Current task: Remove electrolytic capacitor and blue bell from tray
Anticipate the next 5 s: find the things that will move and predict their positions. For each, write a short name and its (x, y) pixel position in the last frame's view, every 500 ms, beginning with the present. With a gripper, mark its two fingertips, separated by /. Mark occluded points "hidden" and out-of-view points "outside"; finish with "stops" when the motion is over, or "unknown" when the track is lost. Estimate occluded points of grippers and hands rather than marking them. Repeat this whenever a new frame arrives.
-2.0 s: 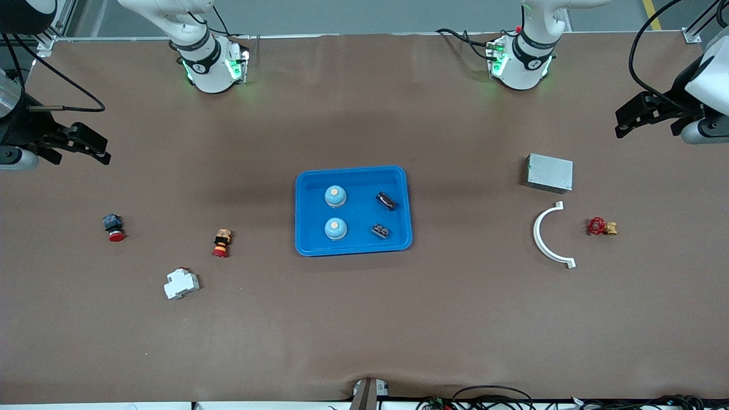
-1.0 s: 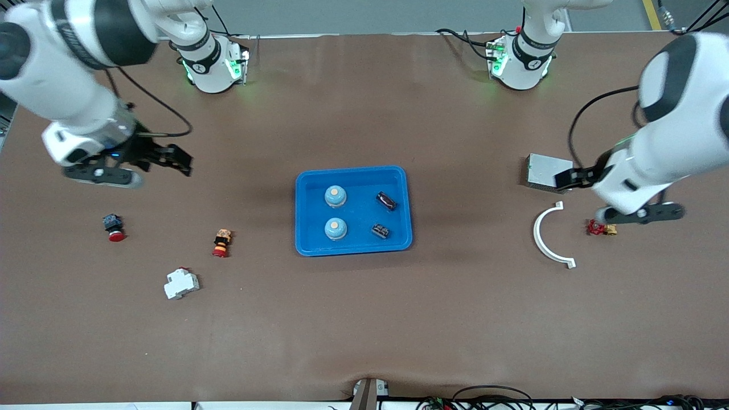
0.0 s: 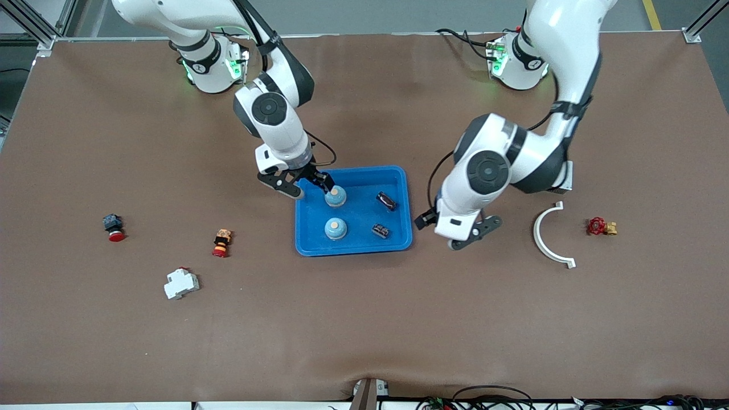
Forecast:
blue bell: (335, 196) (335, 196) (335, 196) (335, 196) (327, 198) (284, 212) (240, 226) hidden (167, 226) stops
dark brown electrolytic capacitor: (386, 200) (386, 200) hidden hidden hidden hidden hidden hidden hidden (513, 236) (513, 236)
robot's left gripper: (424, 223)/(452, 207) (392, 220)/(409, 202) (381, 216)/(393, 198) (384, 205)/(390, 196) (398, 215)/(402, 206) (479, 232)/(483, 223) (507, 237)/(513, 229) (508, 240)/(514, 232) (495, 248)/(514, 227) (445, 243)/(463, 218) (404, 239)/(420, 213)
robot's right gripper: (300, 179)/(326, 190) (311, 189)/(335, 202) (319, 192)/(343, 205) (323, 195)/(339, 203) (323, 196)/(338, 203) (301, 204)/(317, 211) (233, 229)/(252, 233) (165, 244)/(185, 242) (155, 235)/(173, 232) stops

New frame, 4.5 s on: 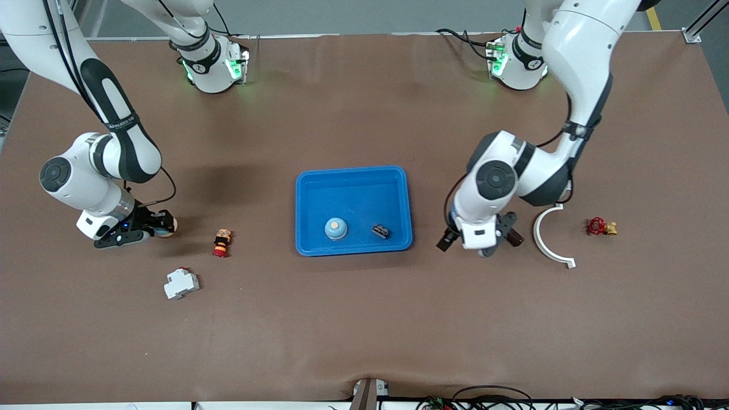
blue bell: (335, 229) (335, 229) (335, 229) (335, 229) (335, 229) (335, 229) (335, 229) (335, 229) (335, 229) (335, 229) (315, 233)
black capacitor with grey stripe: (380, 231) hidden hidden hidden hidden hidden hidden hidden hidden (566, 239) (566, 239)
robot's left gripper: (442, 243)/(460, 218) (403, 239)/(419, 213) (374, 238)/(389, 214) (374, 237)/(386, 217) (375, 235)/(383, 221) (383, 234)/(389, 225) (448, 241)/(455, 231) (521, 248)/(530, 240) (567, 241)/(576, 234) stops
robot's right gripper: (154, 233)/(171, 230) (156, 235)/(174, 232) (162, 234)/(179, 232) (159, 235)/(181, 231) (168, 239)/(196, 238) (224, 227)/(253, 233) (285, 216)/(312, 228) (308, 219)/(333, 234) (319, 218)/(343, 233) (320, 219)/(344, 233) (321, 228)/(337, 239)

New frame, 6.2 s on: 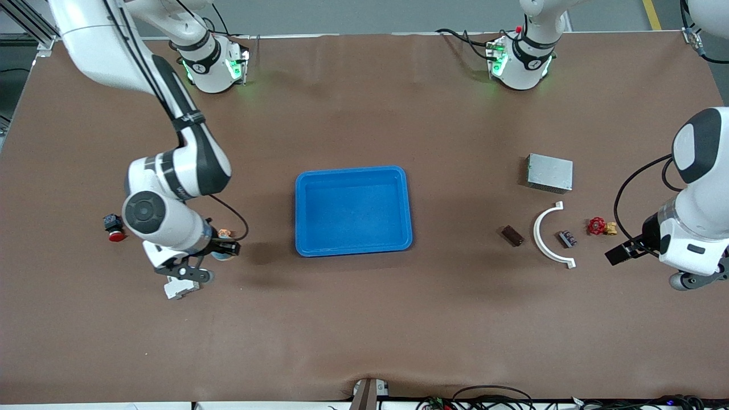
blue bell: (223, 249) (164, 249) (147, 253) (131, 257) (128, 267) (116, 270) stops
robot's left gripper: (613, 260)/(651, 244) (615, 240)/(656, 224) (618, 219)/(663, 206) (619, 217)/(664, 204) (616, 216)/(661, 203) (611, 215)/(657, 203) (601, 205)/(647, 197) (595, 165)/(643, 160) (596, 156)/(645, 151) (589, 153)/(636, 148) (592, 153)/(639, 150)
robot's right gripper: (211, 248)/(232, 252) (153, 252)/(175, 251) (119, 251)/(140, 247) (119, 261)/(139, 256) (117, 271)/(136, 265) (104, 275)/(124, 269) (105, 275)/(125, 269) (103, 275)/(129, 268) (104, 276)/(132, 269) (90, 279)/(123, 271) (53, 240)/(92, 238)

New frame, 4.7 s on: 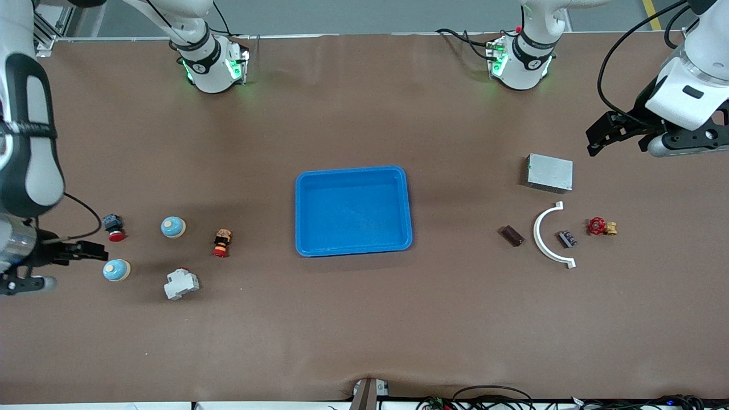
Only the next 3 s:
robot's right gripper: (69, 261)/(105, 257) (61, 223)/(102, 223) (49, 196)/(93, 195) (39, 179)/(84, 178) (38, 175)/(83, 174) (37, 174)/(82, 173) (26, 165)/(72, 165)

